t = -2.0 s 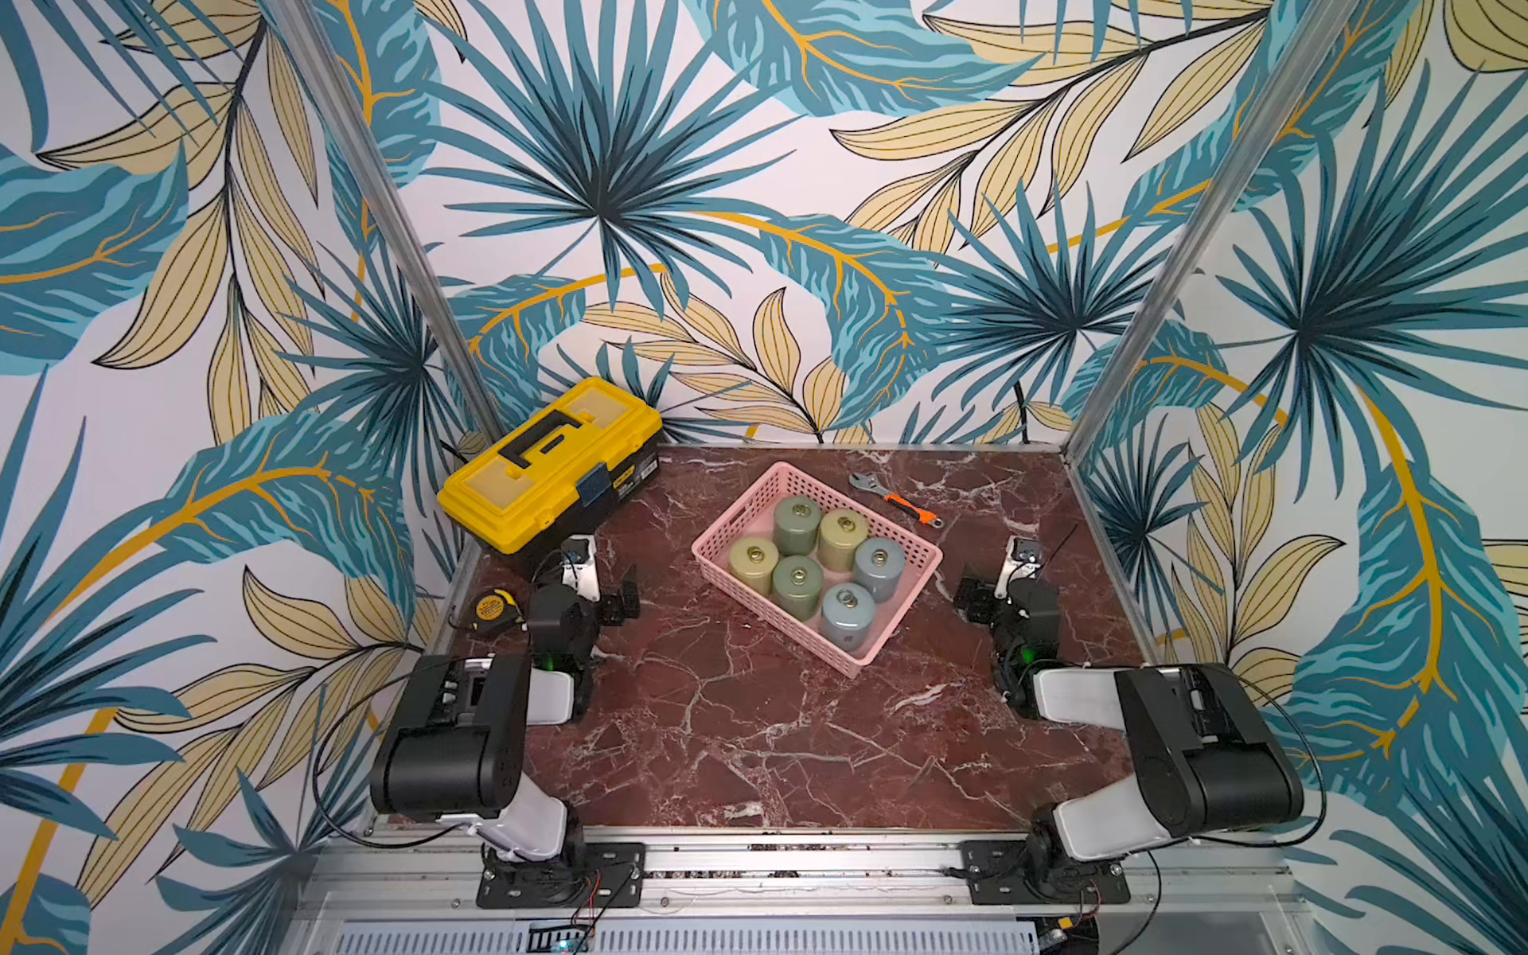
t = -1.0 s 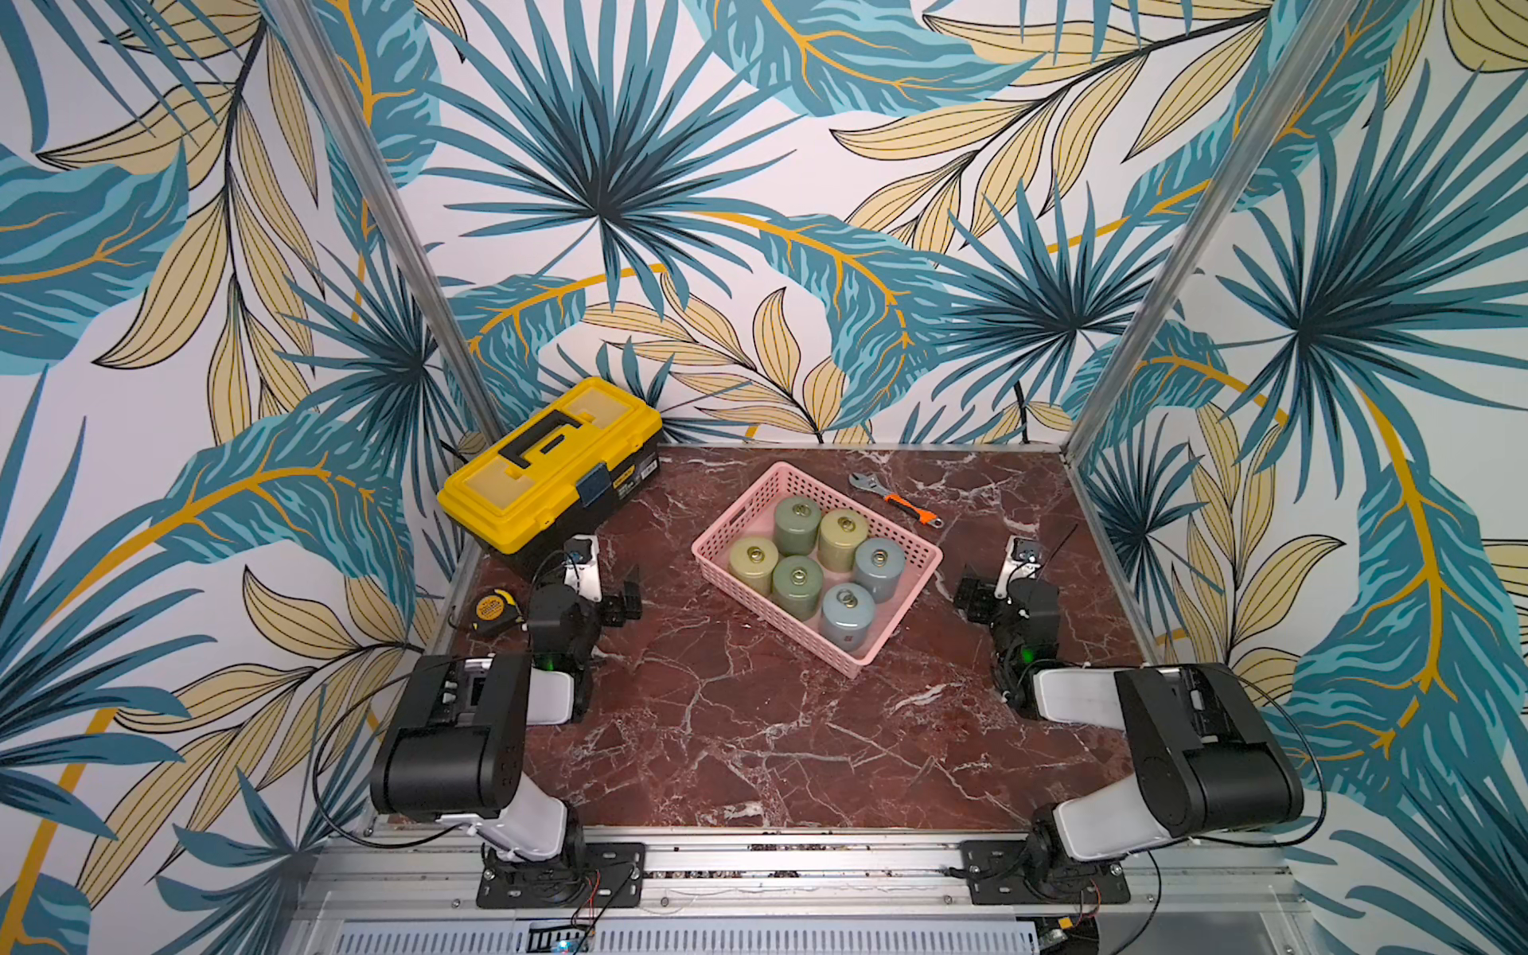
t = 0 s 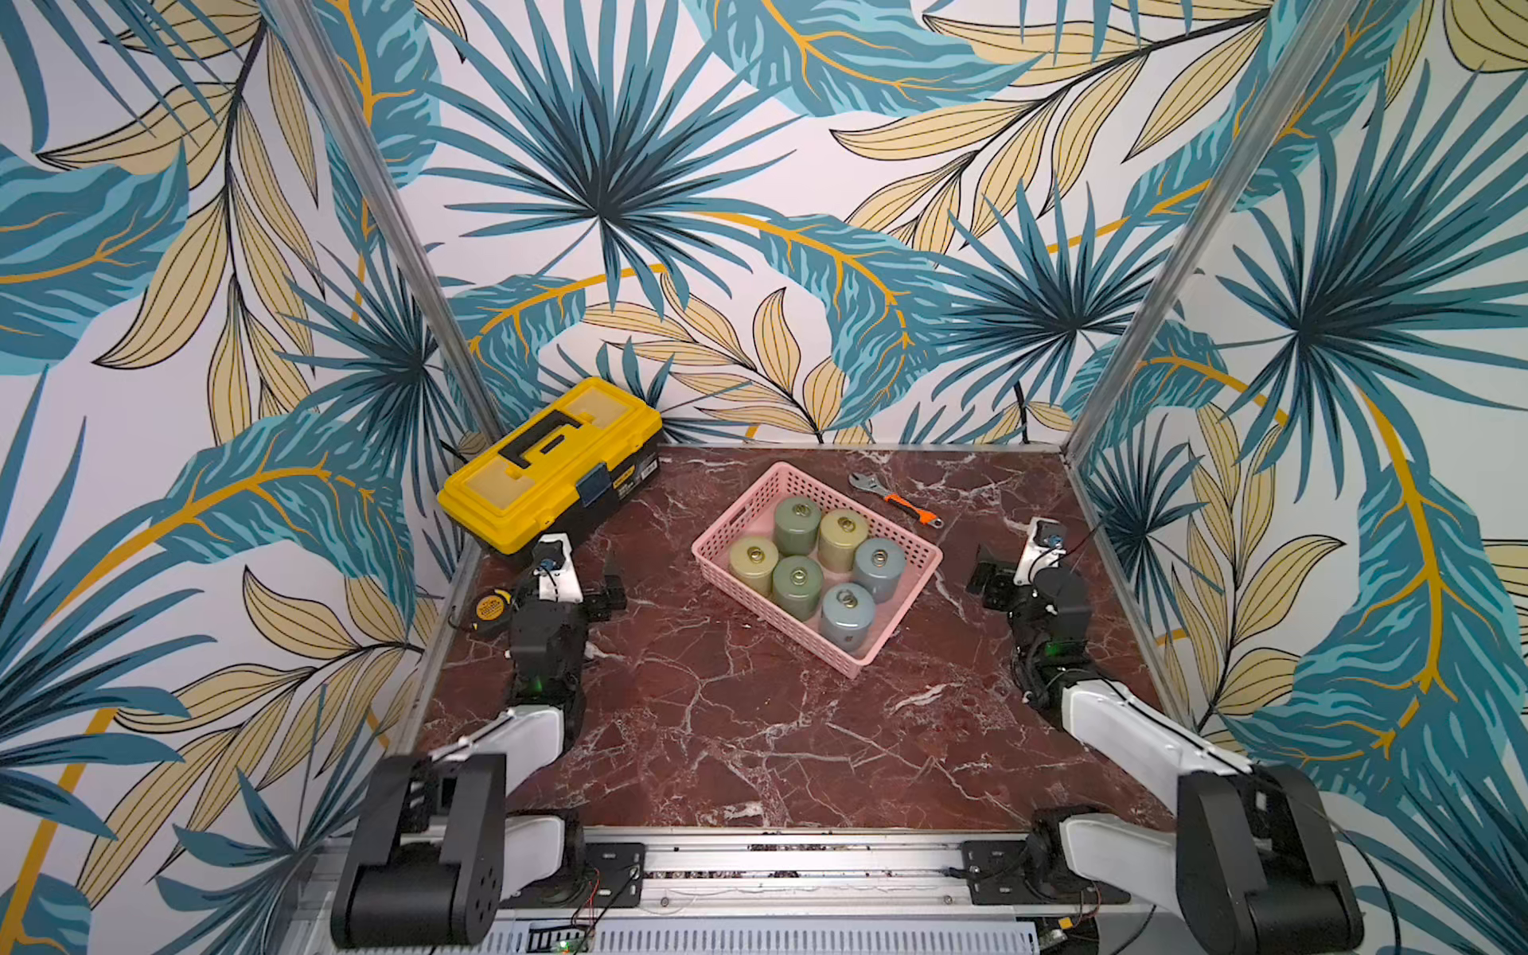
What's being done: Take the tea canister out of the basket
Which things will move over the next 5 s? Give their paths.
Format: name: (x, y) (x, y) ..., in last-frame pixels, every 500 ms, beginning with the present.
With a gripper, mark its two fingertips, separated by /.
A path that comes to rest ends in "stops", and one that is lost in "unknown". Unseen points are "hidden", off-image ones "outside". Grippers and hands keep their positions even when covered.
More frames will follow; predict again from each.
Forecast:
yellow tea canister: (755, 563) (755, 563) (755, 563) (755, 563) (755, 563) (755, 563) (756, 565) (757, 572) (755, 584) (762, 590) (762, 596)
left gripper: (623, 604)/(616, 575) (626, 594)/(614, 559) (671, 587)/(673, 553) (698, 573)/(700, 540) (708, 563)/(712, 533) (713, 557)/(718, 531) (712, 559)/(717, 533) (709, 568)/(714, 542) (707, 582)/(717, 558) (706, 595)/(718, 571) (705, 601)/(717, 577)
right gripper: (972, 590)/(979, 561) (979, 578)/(984, 542) (927, 596)/(934, 564) (905, 601)/(916, 570) (901, 602)/(913, 573) (898, 600)/(910, 571) (898, 593)/(908, 566) (898, 584)/(907, 557) (900, 574)/(907, 548) (902, 563)/(904, 536) (900, 557)/(901, 531)

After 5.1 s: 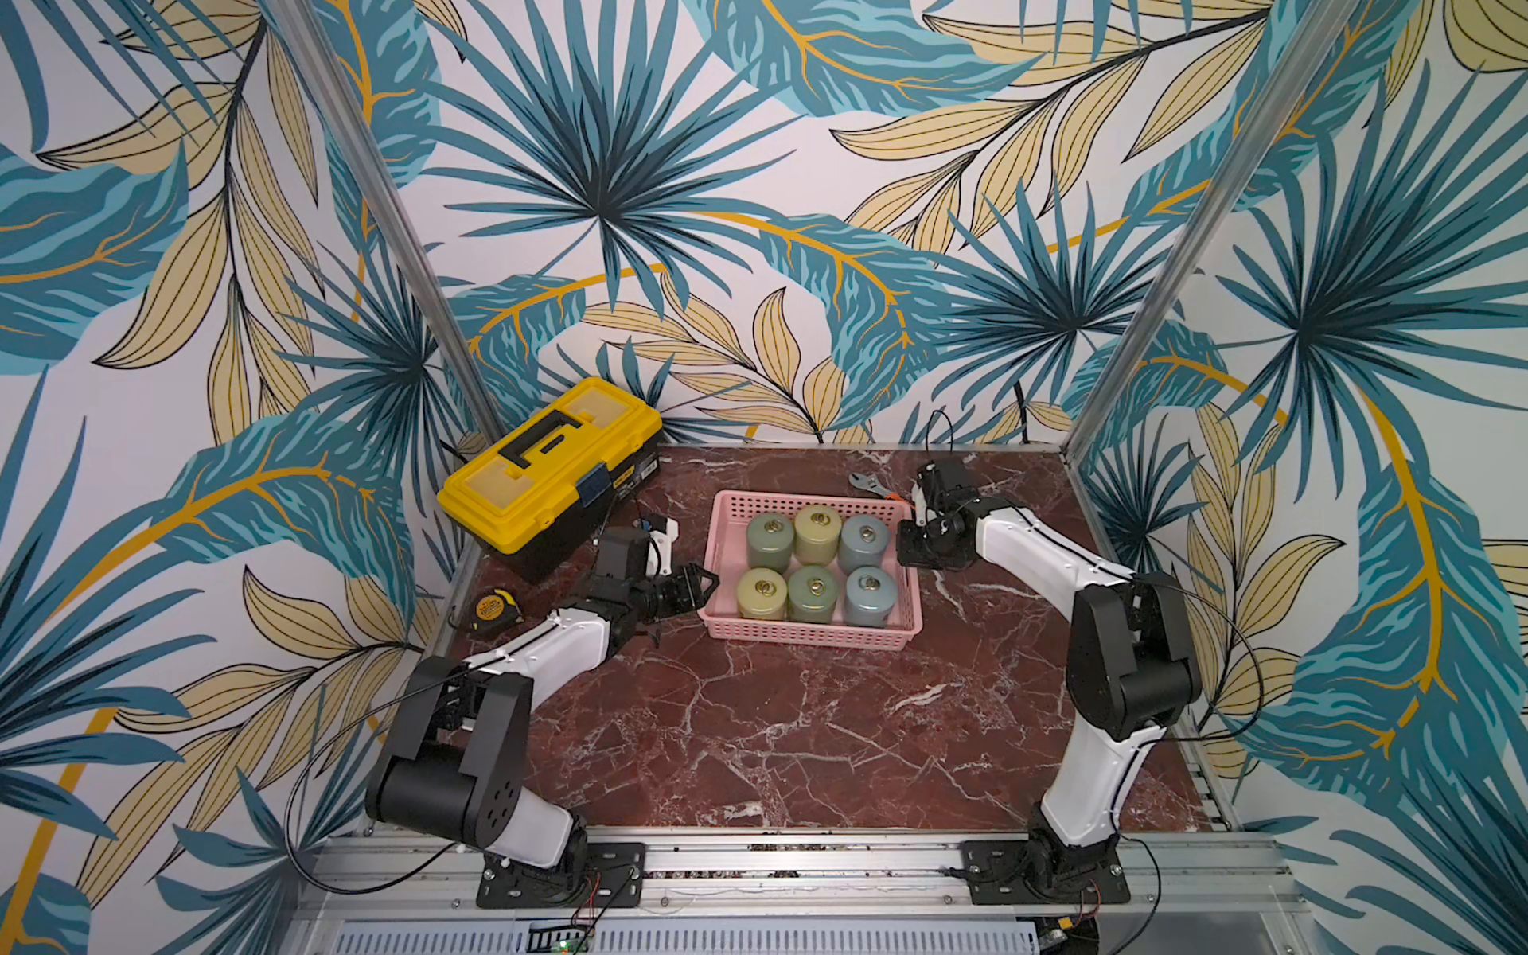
left gripper: (704, 602)/(716, 578) (702, 604)/(714, 575) (696, 607)/(705, 572) (685, 638)/(695, 596) stops
right gripper: (900, 556)/(900, 530) (891, 556)/(891, 525) (889, 567)/(886, 531) (887, 608)/(875, 573) (874, 620)/(855, 584) (864, 618)/(848, 583) (857, 621)/(840, 585) (857, 621)/(840, 585) (859, 621)/(840, 585) (863, 612)/(846, 576) (868, 599)/(851, 563)

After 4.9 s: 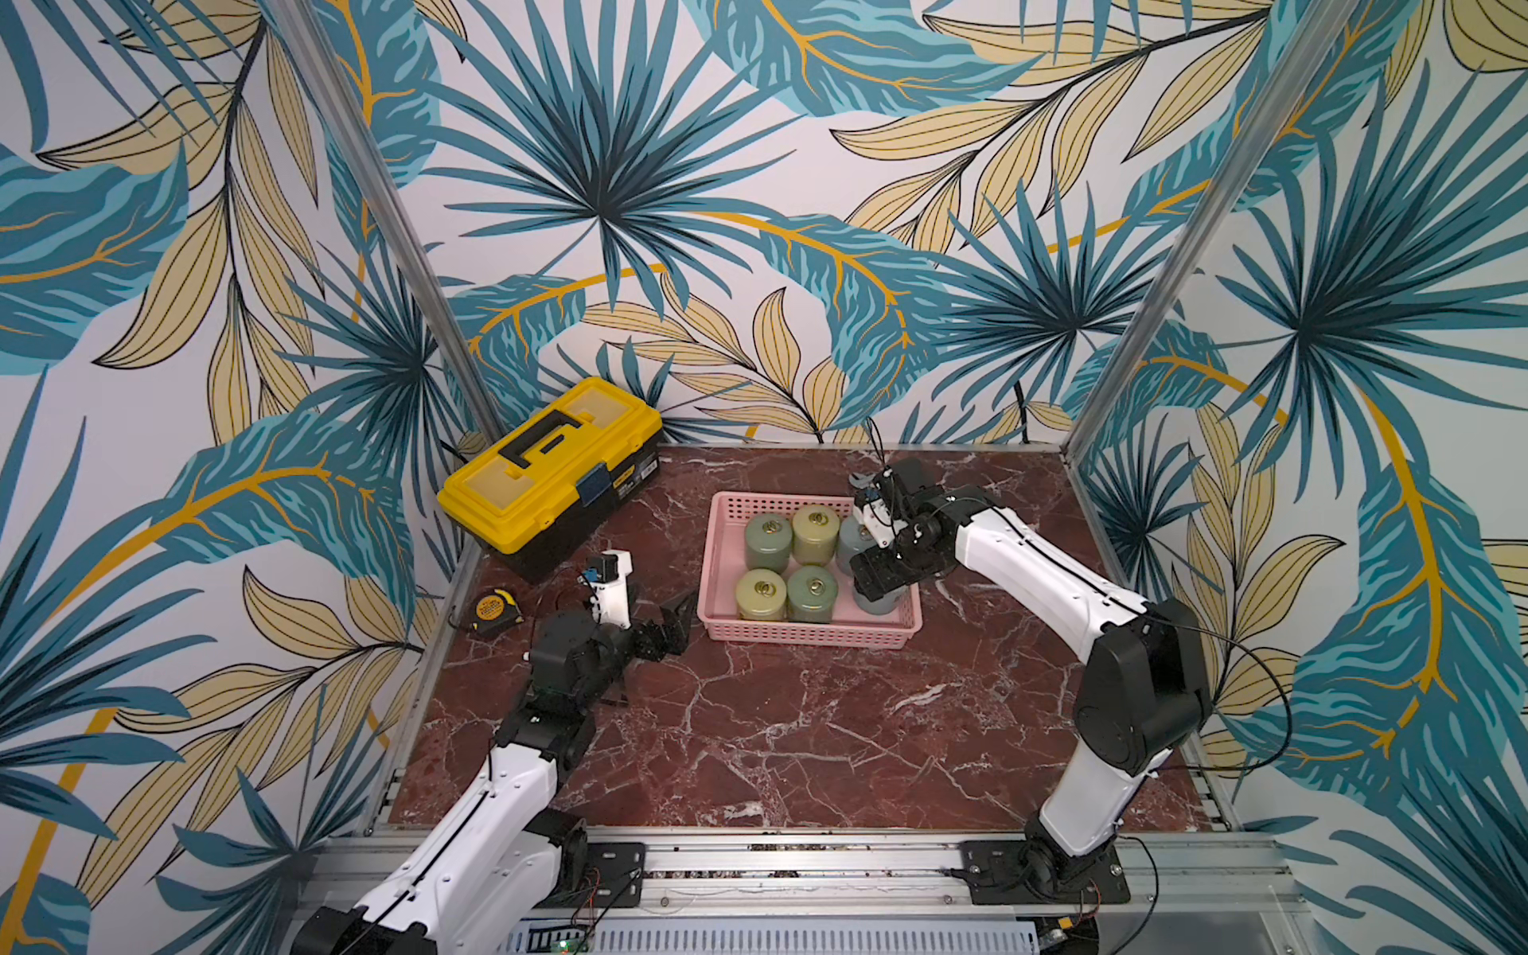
blue tea canister: (876, 585) (879, 583) (869, 632) (855, 675) (839, 718) (823, 753) (814, 772) stops
right gripper: (867, 599)/(850, 563) (871, 599)/(855, 561) (860, 654)/(841, 616) (848, 706)/(827, 668) (833, 757)/(809, 718) (815, 792)/(792, 753) (804, 811)/(780, 772) (799, 820)/(775, 779) (797, 828)/(771, 785) (799, 801)/(775, 758) (846, 709)/(828, 666)

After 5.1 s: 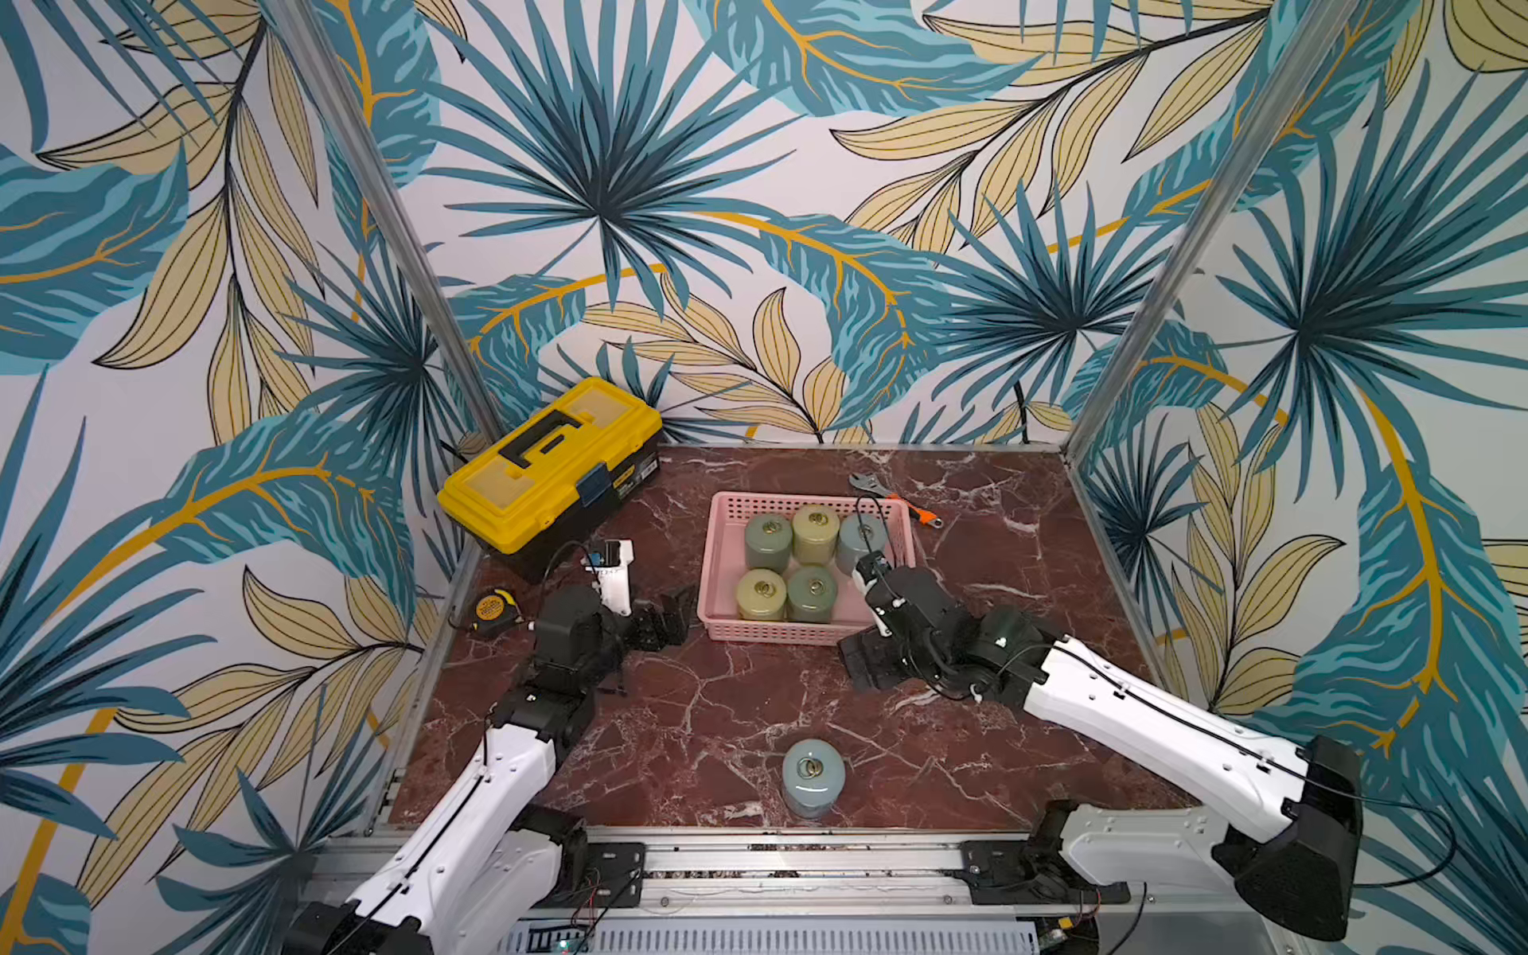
left gripper: (683, 635)/(692, 590) (703, 626)/(717, 583) (751, 628)/(768, 587) (767, 624)/(782, 585) (779, 621)/(793, 586) (783, 623)/(797, 590) (780, 626)/(795, 592) (778, 624)/(793, 591) (778, 619)/(793, 586) (775, 609)/(793, 574) (771, 601)/(790, 564)
right gripper: (857, 688)/(840, 645) (884, 652)/(874, 609) (899, 654)/(890, 609) stops

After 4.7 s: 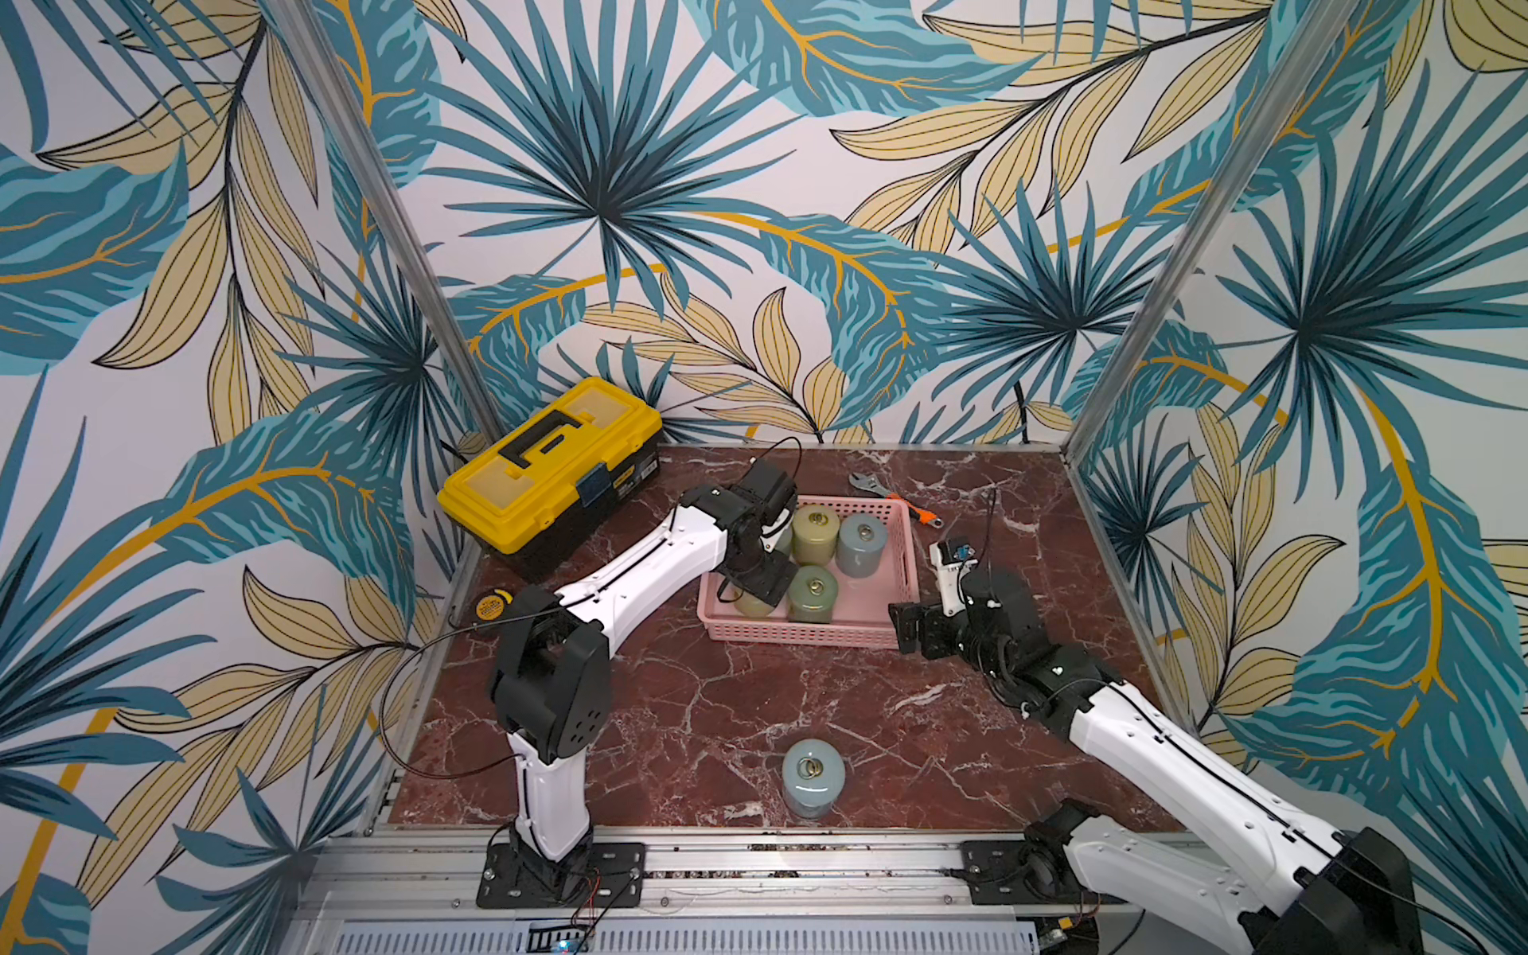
yellow tea canister: (755, 587) (750, 580) (738, 587) hidden hidden hidden (738, 766) stops
left gripper: (773, 604)/(793, 568) (769, 599)/(788, 561) (755, 614)/(773, 573) (742, 668)/(762, 626) (746, 726)/(767, 683) (748, 777)/(770, 734) (749, 796)/(767, 752) (754, 807)/(768, 760) stops

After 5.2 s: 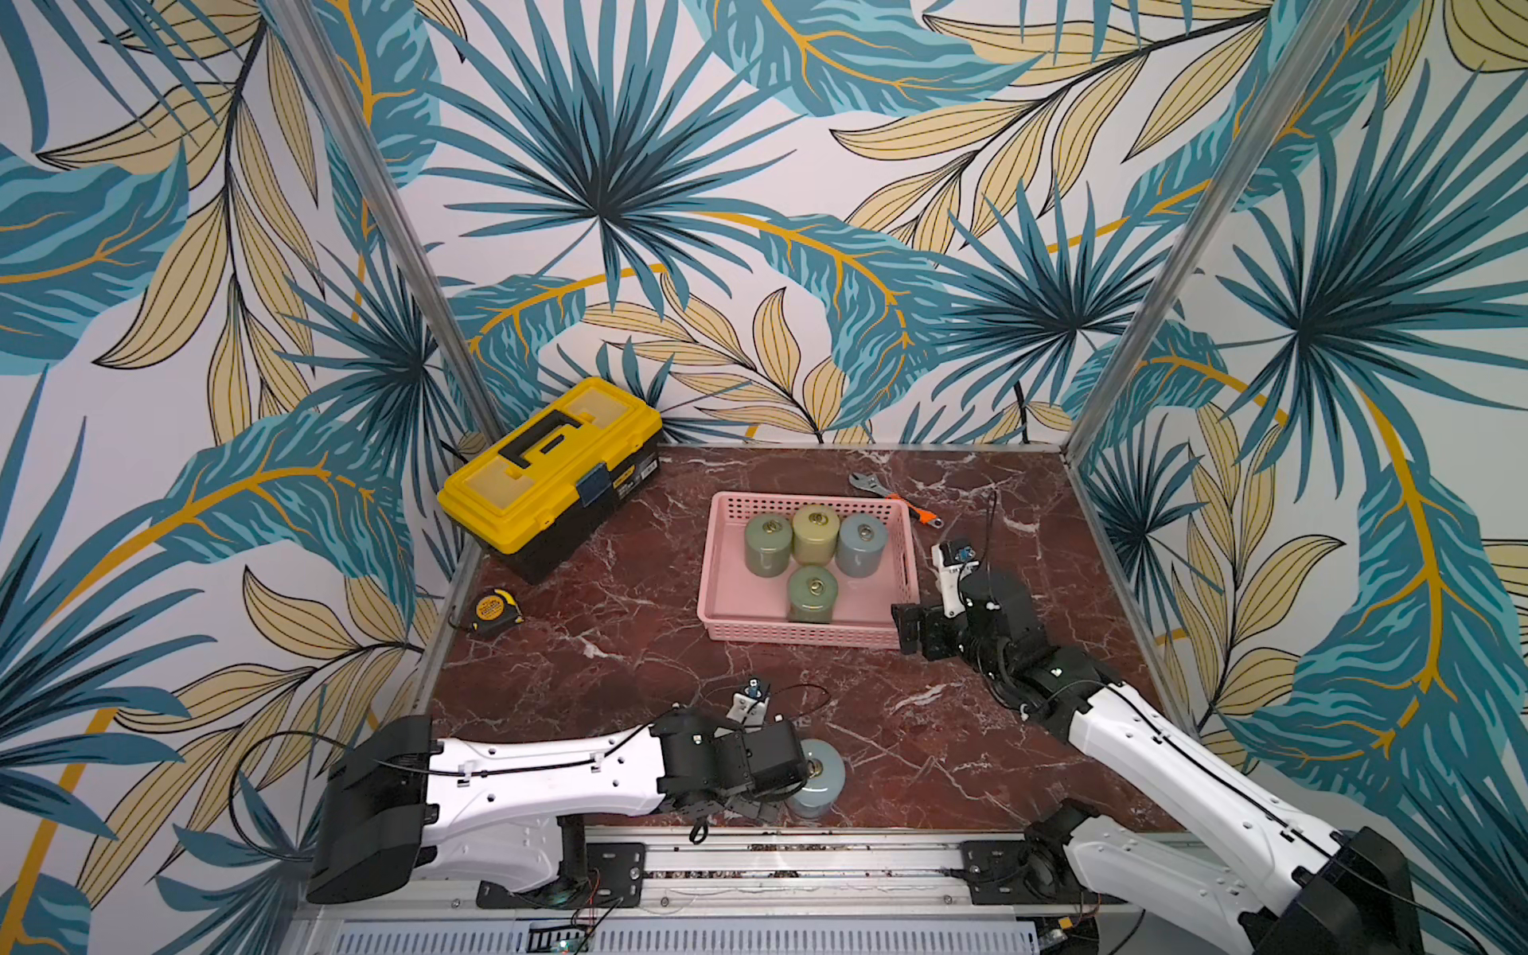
left gripper: (757, 817)/(771, 766) (752, 795)/(766, 747) (739, 725)/(747, 677) (719, 671)/(724, 619) (704, 660)/(708, 606) stops
right gripper: (900, 652)/(893, 606) (900, 654)/(891, 606) (895, 653)/(884, 608) (879, 644)/(863, 601) (848, 630)/(834, 587) (817, 618)/(804, 577) (797, 612)/(785, 573) stops

